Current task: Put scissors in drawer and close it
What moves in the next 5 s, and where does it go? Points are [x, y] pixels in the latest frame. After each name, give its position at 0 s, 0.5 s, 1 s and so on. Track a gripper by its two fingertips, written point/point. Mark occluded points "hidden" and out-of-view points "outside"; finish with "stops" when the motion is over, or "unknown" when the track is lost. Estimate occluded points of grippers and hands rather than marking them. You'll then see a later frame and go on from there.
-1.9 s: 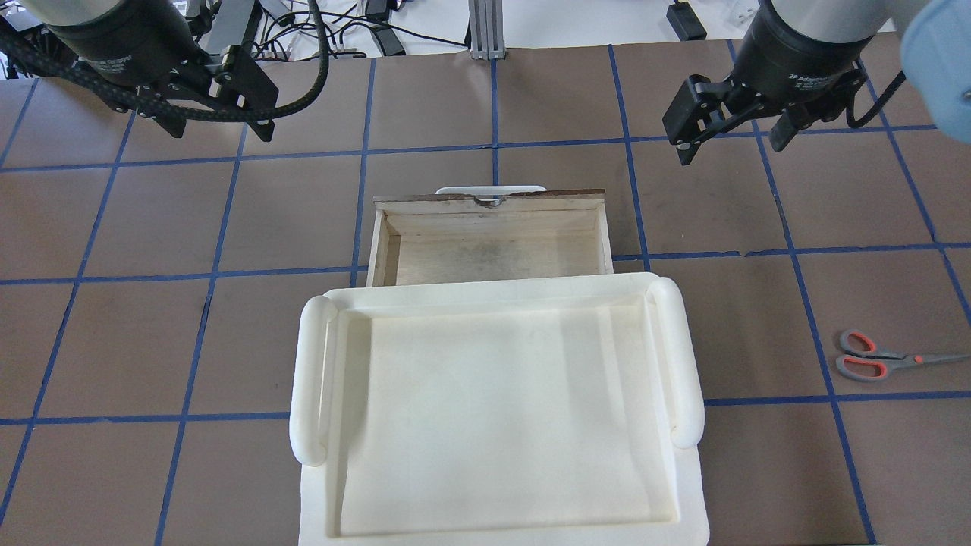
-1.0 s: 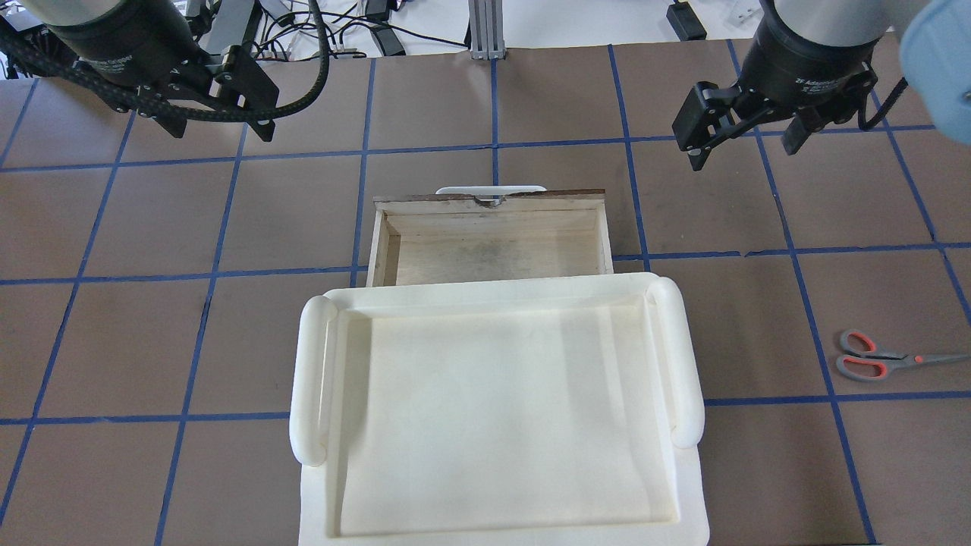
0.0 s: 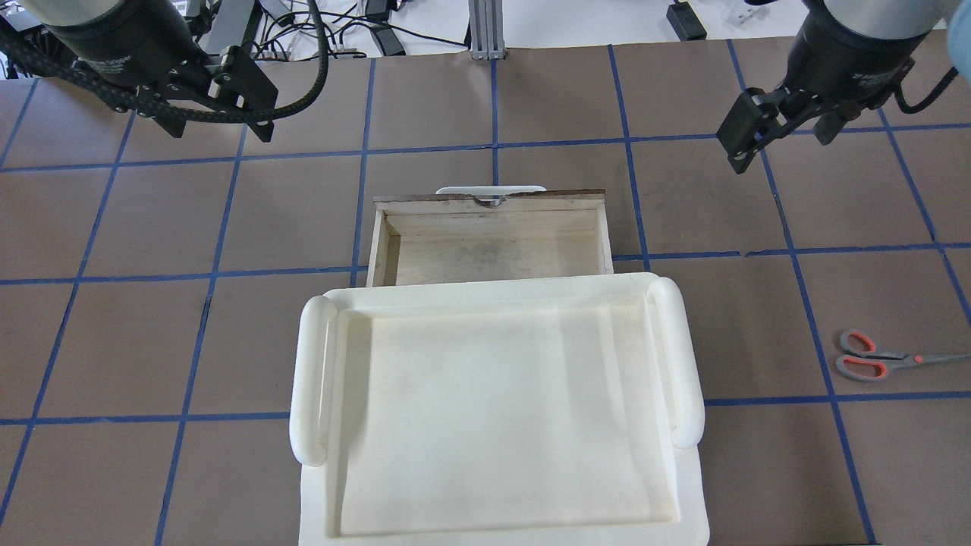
robot's right gripper: [740, 164]/[820, 138] [826, 171]/[894, 132] [952, 216]/outside outside [957, 341]/[951, 283] [942, 368]/[935, 312] [927, 382]/[918, 325] [924, 387]/[909, 331] [923, 389]/[909, 334] [915, 386]/[900, 336] [911, 386]/[896, 338]

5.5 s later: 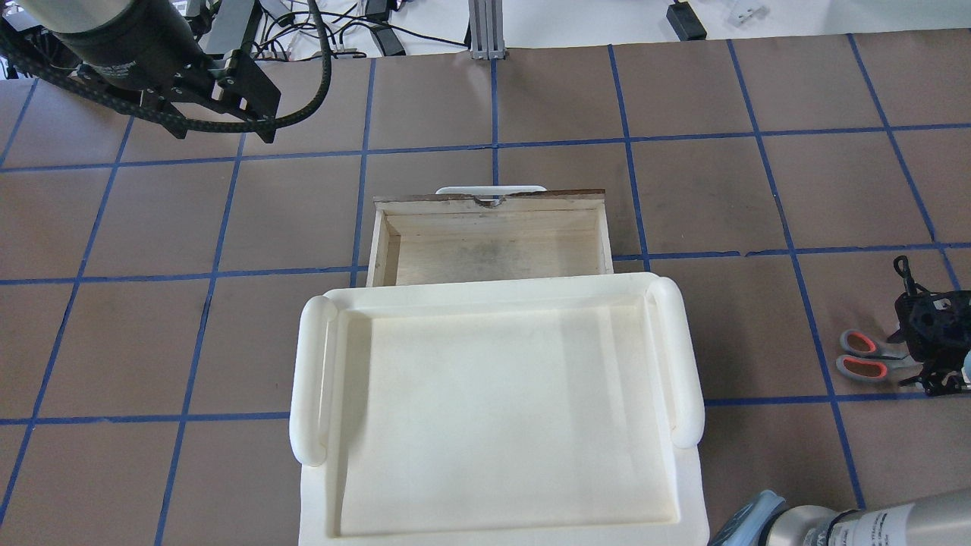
grey and orange scissors: [895, 356] [895, 356] [895, 356] [901, 351] [925, 331] [922, 275] [901, 198] [863, 133] [722, 147] [589, 167] [509, 197]
robot's right gripper: [912, 381]/[900, 341] [915, 377]/[903, 341] [913, 372]/[905, 348] [913, 368]/[907, 349] [935, 350]/[929, 331] outside outside [877, 136]/[869, 116] [722, 152]/[718, 131] [600, 181]/[598, 162] [520, 210]/[520, 191]

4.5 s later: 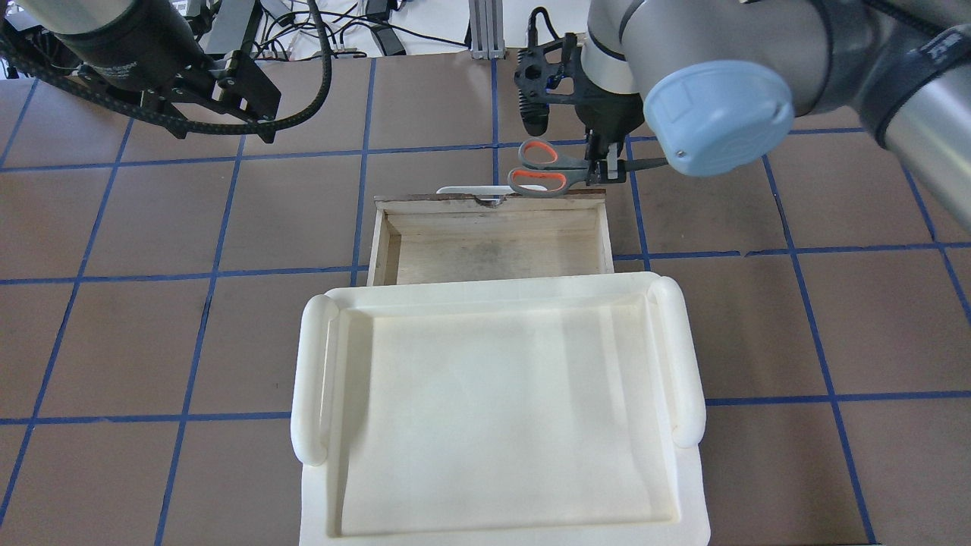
grey and orange scissors: [583, 168] [505, 199] [483, 218] [474, 237] [472, 252] [473, 257] [477, 261] [481, 266] stops
robot's right gripper: [595, 183]/[593, 163] [517, 212]/[517, 193] [494, 228]/[494, 210] [488, 251]/[487, 232] [489, 260]/[488, 242] [491, 267]/[490, 249] [493, 278]/[491, 244] [492, 286]/[489, 229] [496, 267]/[496, 208] [546, 216]/[552, 151] [641, 182]/[660, 115]

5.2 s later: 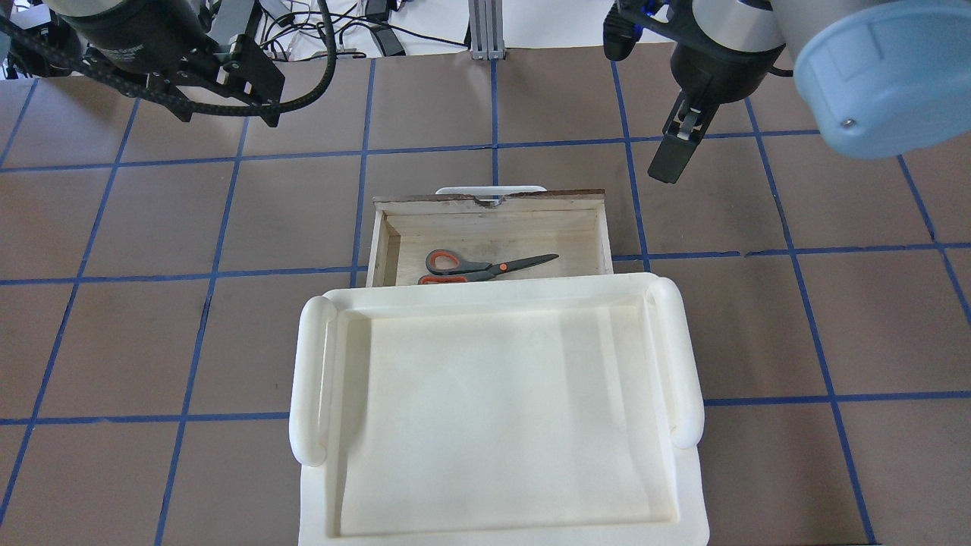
robot's left gripper: [195, 116]/[275, 119] [246, 82]/[320, 88] [292, 78]/[358, 83] [315, 109]/[373, 114] [345, 137]/[398, 143] [358, 158]/[409, 165] [358, 181]/[409, 186] [354, 187]/[407, 193] [352, 193]/[405, 198] [346, 200]/[400, 206] [341, 209]/[396, 214]
robot's right gripper: [659, 175]/[692, 110] [653, 159]/[724, 117] [651, 146]/[735, 123] [651, 142]/[740, 135] [650, 151]/[737, 147] [647, 141]/[734, 138] [658, 138]/[744, 133] [675, 142]/[760, 139] stops

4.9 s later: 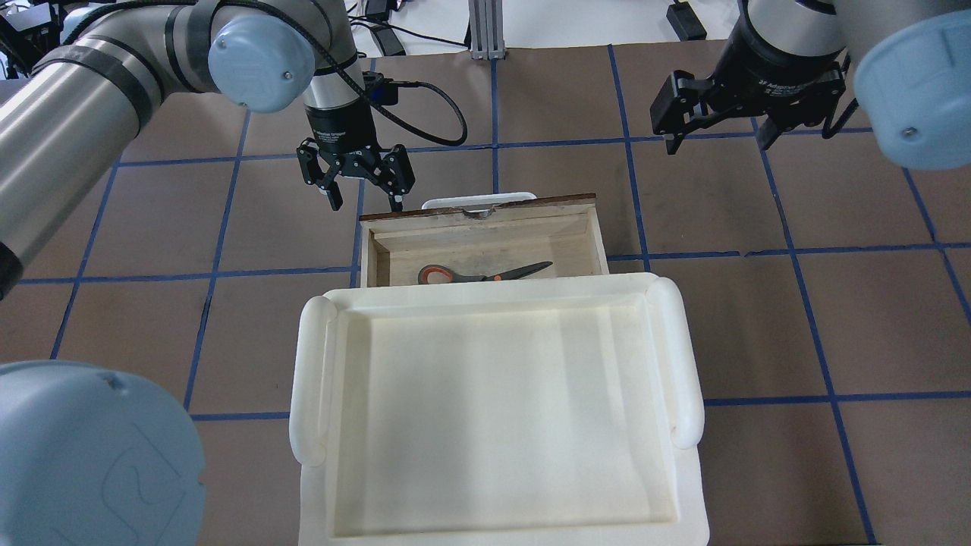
robot's left gripper: [341, 207]/[397, 212] [337, 212]/[392, 217] [326, 216]/[383, 220] [320, 216]/[377, 219] [320, 197]/[376, 200] [347, 165]/[400, 172] [393, 157]/[445, 161] [420, 172]/[475, 168] [426, 180]/[481, 175] [421, 201]/[477, 197] [420, 207]/[476, 204]

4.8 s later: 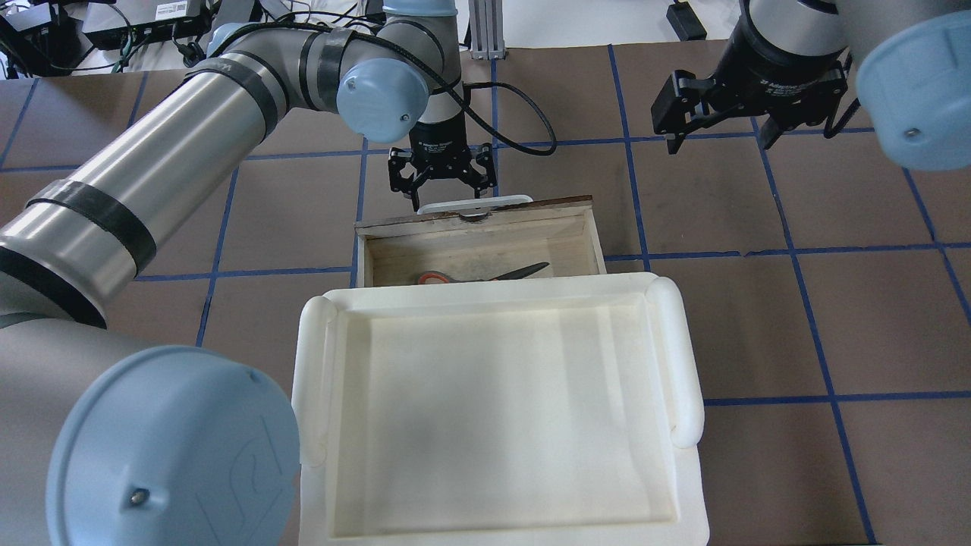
wooden drawer with white handle: [479, 259] [479, 260] [479, 264] [479, 267] [479, 272] [480, 278] [483, 290] [484, 306] [486, 327] hidden hidden
robot's left gripper: [420, 207]/[476, 203] [419, 211]/[476, 208] [416, 214]/[474, 210] [414, 215]/[472, 211] [412, 222]/[470, 219] [411, 227]/[470, 225] [415, 237]/[475, 236] [415, 244]/[475, 244] [411, 260]/[473, 261] [410, 279]/[472, 281] [410, 294]/[473, 296]

